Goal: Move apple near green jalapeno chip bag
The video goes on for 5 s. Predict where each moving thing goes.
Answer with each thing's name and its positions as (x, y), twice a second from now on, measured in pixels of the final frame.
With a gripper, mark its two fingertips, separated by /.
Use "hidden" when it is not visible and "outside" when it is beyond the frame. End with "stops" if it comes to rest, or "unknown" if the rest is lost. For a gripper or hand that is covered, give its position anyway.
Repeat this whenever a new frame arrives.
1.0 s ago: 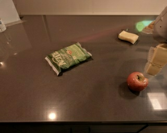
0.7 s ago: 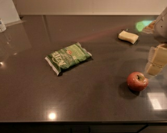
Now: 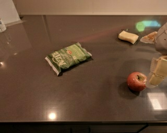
red apple: (137, 82) (137, 82) (137, 82) (137, 82) (137, 81) (136, 80) (132, 76) (119, 67) (108, 59) (103, 57) (99, 56)
robot gripper: (140, 40)/(150, 87) (139, 48)/(148, 93) (137, 54)/(145, 97) (138, 58)/(145, 99) (136, 65)/(141, 96) (133, 70)/(135, 91) (130, 66)/(131, 87) (119, 58)/(118, 77) (109, 51)/(107, 69) (103, 50)/(101, 66) (99, 50)/(98, 65)

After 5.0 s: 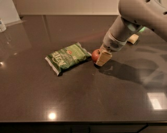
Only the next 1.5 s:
robot gripper: (99, 50)/(98, 65) (98, 50)/(96, 65) (100, 46)/(96, 69) (102, 42)/(97, 72)

